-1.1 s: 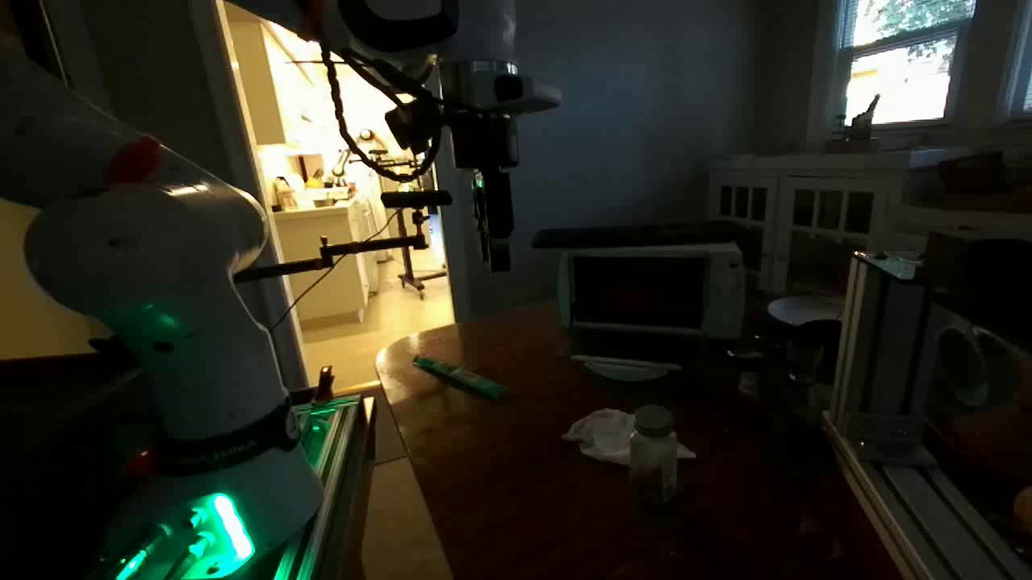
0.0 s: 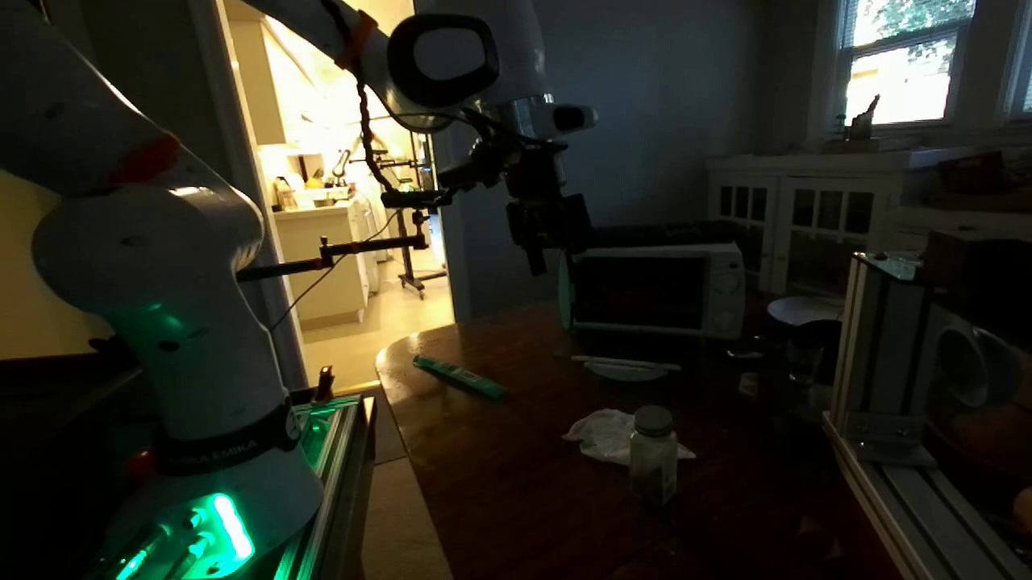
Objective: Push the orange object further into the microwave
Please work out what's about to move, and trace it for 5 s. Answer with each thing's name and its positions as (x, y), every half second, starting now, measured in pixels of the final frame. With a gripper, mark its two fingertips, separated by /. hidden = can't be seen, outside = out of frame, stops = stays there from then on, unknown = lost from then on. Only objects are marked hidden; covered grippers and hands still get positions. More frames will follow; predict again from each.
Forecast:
gripper: (581, 281)/(542, 275) (610, 300)/(579, 300) (613, 303)/(612, 303) (620, 306)/(620, 306) (612, 303)/(612, 303) (615, 307)/(614, 307) (625, 301)/(625, 301) (625, 294)/(625, 294) (622, 295)/(622, 295) (619, 294)/(619, 294) (630, 302)/(630, 302)

